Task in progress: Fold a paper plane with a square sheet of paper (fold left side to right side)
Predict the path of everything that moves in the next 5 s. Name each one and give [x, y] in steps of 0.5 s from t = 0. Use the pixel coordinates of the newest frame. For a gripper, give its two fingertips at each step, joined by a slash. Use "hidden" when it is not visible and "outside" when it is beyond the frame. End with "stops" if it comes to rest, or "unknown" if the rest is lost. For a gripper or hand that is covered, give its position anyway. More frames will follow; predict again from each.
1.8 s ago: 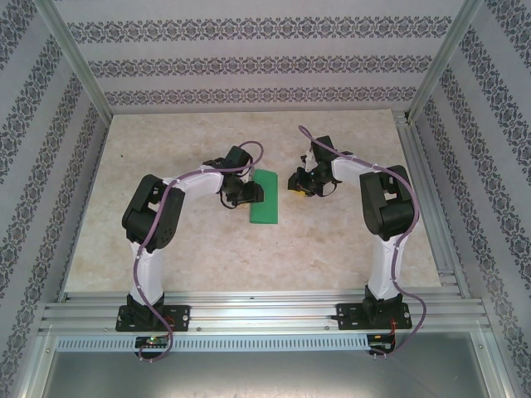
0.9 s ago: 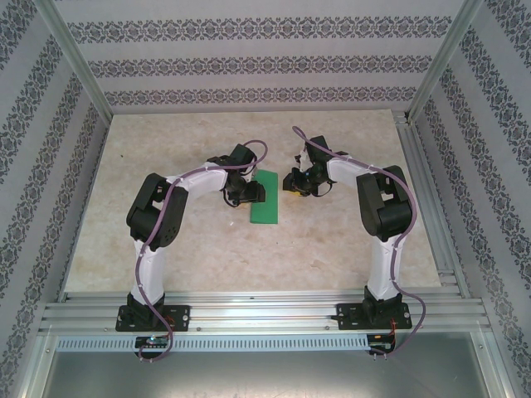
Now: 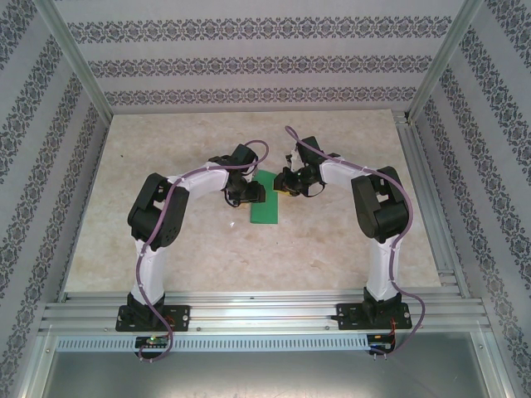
robot's left gripper: [249, 203]/[261, 202] [249, 203]/[261, 202] [249, 203]/[261, 202] [249, 203]/[261, 202] [252, 197]/[266, 195] [264, 194]/[270, 193] [260, 199]/[265, 198] [258, 202]/[263, 201] stops
robot's right gripper: [273, 190]/[278, 191] [272, 189]/[275, 191] [271, 194]/[274, 195] [273, 197]/[275, 197] [273, 197]/[275, 198] [273, 197]/[275, 198] [273, 197]/[275, 198] [272, 197]/[275, 198] [268, 186]/[271, 187] [264, 191]/[266, 191] [266, 192]/[268, 193]

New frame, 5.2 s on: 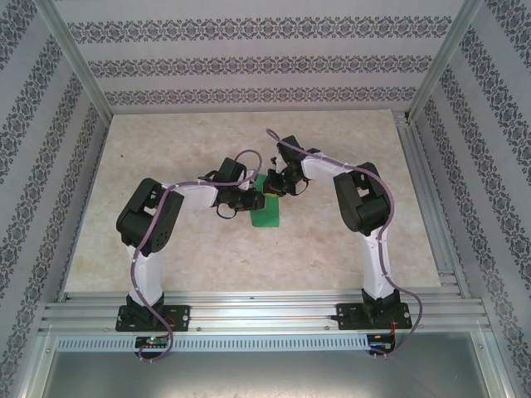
robot's left gripper: [259, 207]/[264, 206] [258, 216]/[264, 215] [256, 226]/[261, 225] [251, 194]/[255, 193] [257, 210]/[261, 209] [256, 211]/[261, 210] [256, 212]/[260, 210] [257, 211]/[261, 210] [261, 203]/[266, 201] [264, 199]/[270, 196] [246, 181]/[253, 178]
robot's right gripper: [265, 193]/[267, 194] [265, 195]/[267, 196] [266, 195]/[268, 195] [266, 195]/[268, 195] [266, 195]/[268, 195] [271, 186]/[275, 187] [267, 212]/[269, 213] stops

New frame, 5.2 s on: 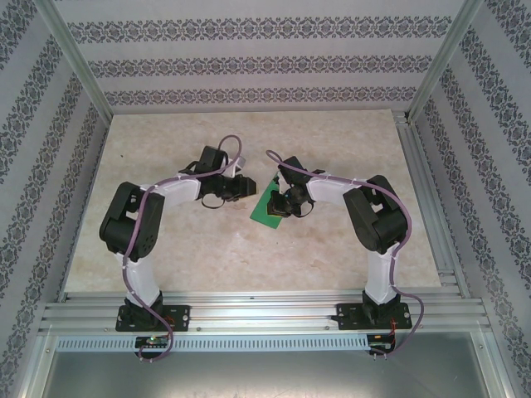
robot's left gripper: [253, 194]/[258, 192] [259, 209]/[263, 207] [258, 216]/[262, 215] [252, 229]/[256, 228] [260, 210]/[262, 209] [260, 215]/[262, 215] stops
robot's right gripper: [269, 215]/[271, 215] [269, 215]/[271, 215] [269, 215]/[270, 216] [269, 215]/[270, 216] [269, 215]/[270, 216] [269, 213]/[271, 214] [262, 189]/[264, 189] [257, 196]/[259, 197] [264, 185]/[266, 186] [270, 177]/[272, 177] [261, 185]/[263, 185]

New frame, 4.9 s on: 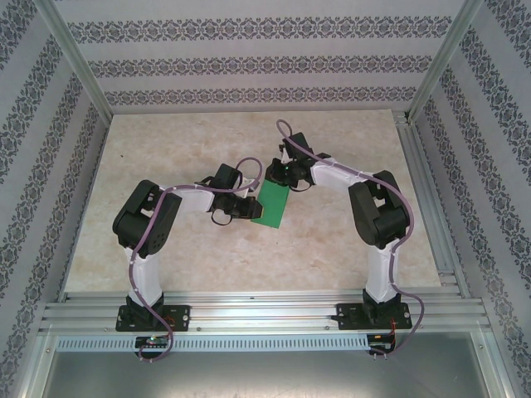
robot's left gripper: [260, 216]/[262, 216] [259, 216]/[262, 216] [259, 216]/[261, 216] [258, 216]/[261, 216] [258, 216]/[260, 216] [258, 217]/[261, 217] [257, 218]/[260, 218] [247, 201]/[258, 201] [234, 221]/[248, 222] [229, 204]/[244, 211] [227, 201]/[243, 209]
robot's right gripper: [266, 178]/[268, 179] [254, 196]/[255, 197] [255, 194]/[257, 195] [256, 194]/[257, 194] [256, 190]/[258, 191] [263, 173]/[264, 173] [283, 153]/[287, 155] [286, 174]/[295, 178] [274, 212]/[280, 216] [275, 195]/[282, 198] [276, 184]/[285, 187]

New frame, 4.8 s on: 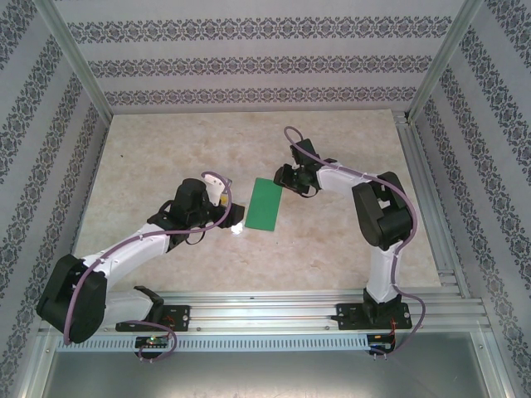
robot's left gripper: [227, 201]/[244, 208] [226, 202]/[243, 210] [226, 202]/[243, 210] [229, 208]/[245, 217] [243, 218]/[258, 232] [255, 211]/[268, 225] [263, 221]/[263, 221] [262, 213]/[262, 213] [255, 212]/[255, 212] stops
robot's right gripper: [277, 182]/[286, 186] [276, 185]/[283, 188] [272, 185]/[280, 188] [268, 188]/[276, 193] [266, 184]/[273, 189] [266, 185]/[274, 190] [279, 177]/[288, 183] [284, 185]/[291, 190] [276, 192]/[282, 195] [269, 197]/[274, 200] [269, 203]/[275, 205]

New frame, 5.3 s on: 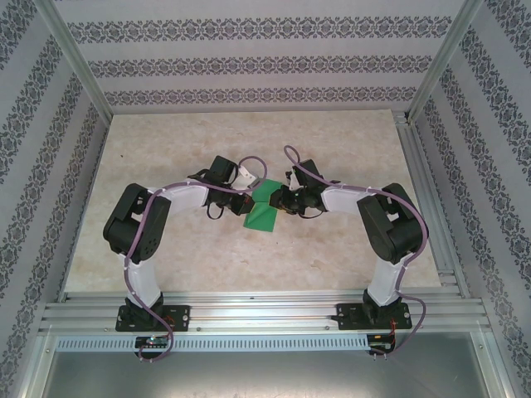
robot's right gripper: [269, 205]/[274, 207] [272, 212]/[274, 213] [272, 213]/[275, 214] [272, 213]/[274, 214] [272, 201]/[275, 202] [260, 203]/[263, 204] [262, 206]/[264, 207] stops

